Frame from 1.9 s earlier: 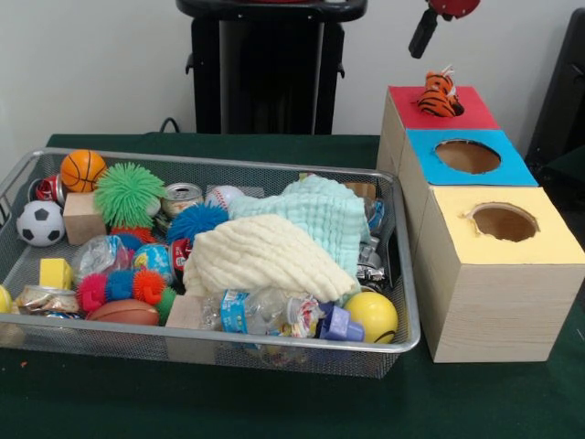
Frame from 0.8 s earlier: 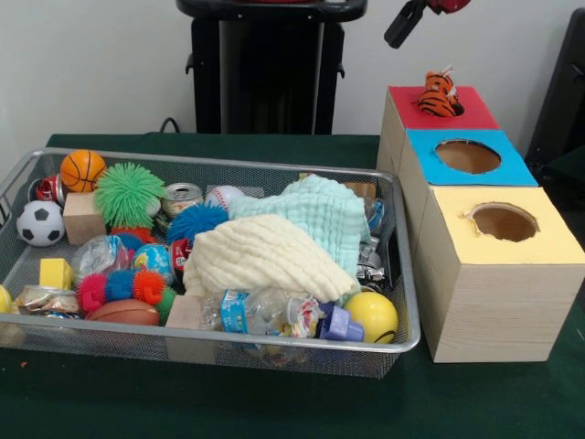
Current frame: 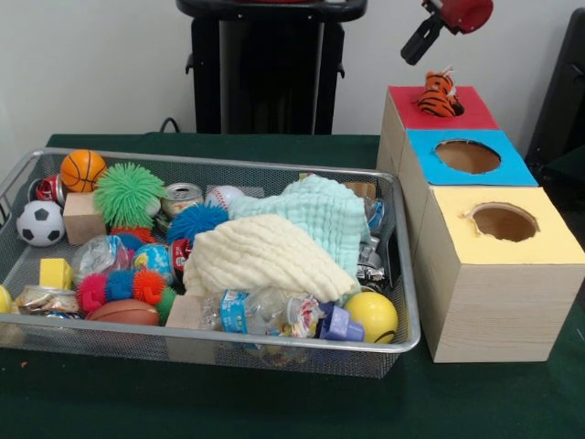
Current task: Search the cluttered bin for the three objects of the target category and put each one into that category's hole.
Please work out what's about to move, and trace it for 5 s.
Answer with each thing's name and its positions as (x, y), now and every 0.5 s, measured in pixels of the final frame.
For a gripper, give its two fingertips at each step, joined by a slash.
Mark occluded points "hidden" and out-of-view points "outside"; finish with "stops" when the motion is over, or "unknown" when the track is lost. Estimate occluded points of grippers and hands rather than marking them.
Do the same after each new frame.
gripper: (405, 56)/(405, 56) (420, 73)/(420, 73) (433, 86)/(433, 86) (426, 93)/(426, 93) (429, 146)/(429, 146) (434, 117)/(434, 117) (429, 56)/(429, 56) (420, 42)/(420, 42) (397, 67)/(397, 67) (403, 117)/(403, 117) (442, 156)/(442, 156)

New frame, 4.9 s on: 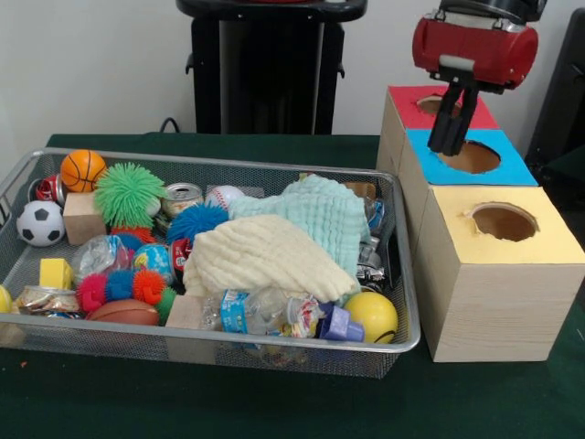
mint green cloth: (309, 227) (309, 227) (309, 227) (309, 227) (309, 227) (306, 227) (299, 231) (291, 235) (285, 237) (286, 244) (288, 246)
cream cloth: (263, 260) (263, 260) (263, 260) (263, 260) (263, 260) (263, 260) (263, 260) (259, 261) (254, 276) (250, 305) (250, 306)
polka-dot cloth: hidden hidden hidden hidden hidden hidden hidden (301, 202) (306, 203) (319, 202) (319, 201)
gripper: (437, 149)/(437, 149) (413, 187)/(413, 187) (378, 223)/(364, 218) (397, 234)/(363, 219) (406, 232)/(376, 216) (371, 218)/(346, 200) (319, 230)/(297, 211) (302, 249)/(276, 232) (271, 236)/(241, 218) (237, 207)/(200, 191) (155, 200)/(123, 182)

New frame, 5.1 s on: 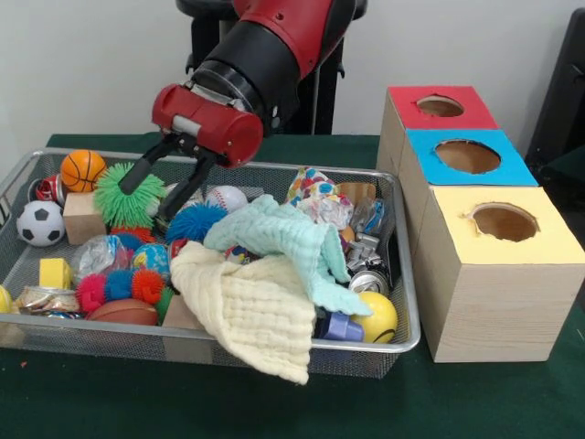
polka-dot cloth: (319, 201) (319, 201) (319, 201) (319, 201) (319, 201) (318, 201) (310, 201) (304, 203) (301, 203) (297, 197) (291, 205)
gripper: (155, 204)/(126, 186) (210, 200)/(193, 183) (321, 204)/(298, 191) (407, 220)/(377, 209) (419, 232)/(390, 220) (391, 247)/(366, 232) (347, 244)/(324, 228) (321, 256)/(300, 239) (318, 253)/(300, 235) (332, 202)/(317, 183) (314, 238)/(295, 220)

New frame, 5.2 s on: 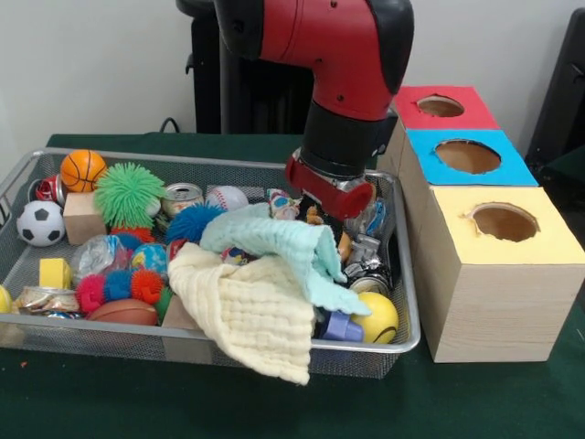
mint green cloth: (286, 250) (285, 250) (267, 258) (237, 268) (213, 273) (154, 290) (118, 306) (133, 313) stops
cream cloth: (248, 308) (246, 309) (216, 309) (171, 309) (137, 307) (59, 309) (37, 317) (50, 311) stops
polka-dot cloth: (288, 215) (280, 225) (271, 229) hidden hidden (186, 242) (135, 217) (166, 218) (192, 221) (198, 214) (198, 215)
brown plush monkey: (312, 218) hidden hidden hidden hidden (301, 221) stops
purple spiky ball: hidden hidden hidden (276, 301) (258, 306) (214, 295) (198, 286) (207, 289) stops
gripper: (316, 264)/(293, 248) (307, 280)/(281, 264) (284, 307)/(256, 290) (264, 319)/(234, 304) (245, 317)/(215, 301) (173, 265)/(144, 243) (115, 197)/(94, 173) (124, 204)/(113, 183) (257, 200)/(240, 180) (357, 191)/(332, 174) (374, 196)/(347, 179)

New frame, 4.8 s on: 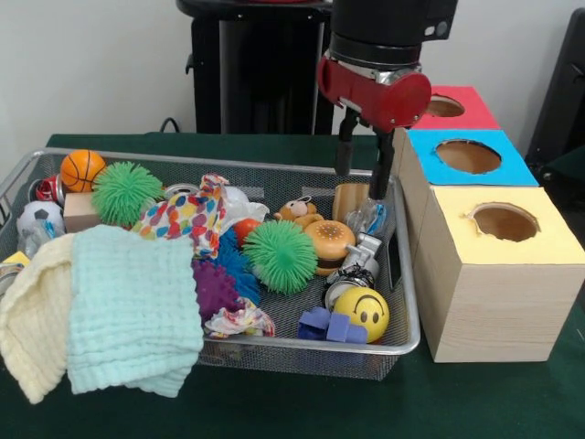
gripper: (366, 191)/(340, 174) (375, 203)/(347, 185) (353, 208)/(329, 190) (317, 201)/(296, 181) (300, 219)/(280, 200) (289, 225)/(270, 207) (309, 222)/(290, 204) (335, 210)/(315, 193) (322, 207)/(322, 207) (327, 210)/(327, 210) (336, 218)/(314, 204)

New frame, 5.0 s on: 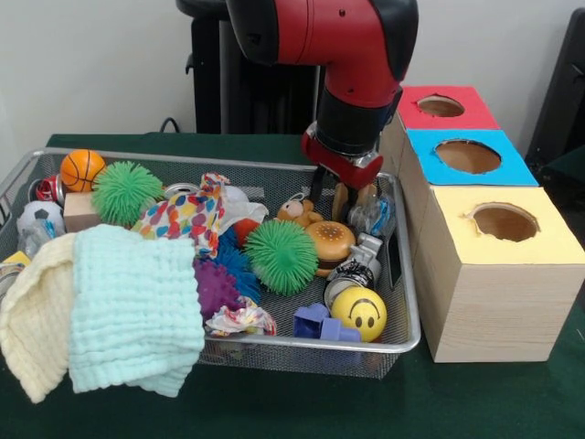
brown plush monkey: (299, 217) (300, 217) (300, 217) (299, 217) (297, 220) (296, 223) (297, 220) (299, 210) (299, 181) (346, 135) (430, 98)
gripper: (336, 218)/(314, 204) (333, 213)/(310, 199) (338, 199)/(314, 184) (313, 209)/(290, 194) (306, 225)/(284, 210) (296, 218)/(294, 217) (297, 215)/(296, 215) (299, 202)/(299, 202) (302, 172)/(301, 172) (359, 123)/(359, 123) (434, 88)/(434, 88)

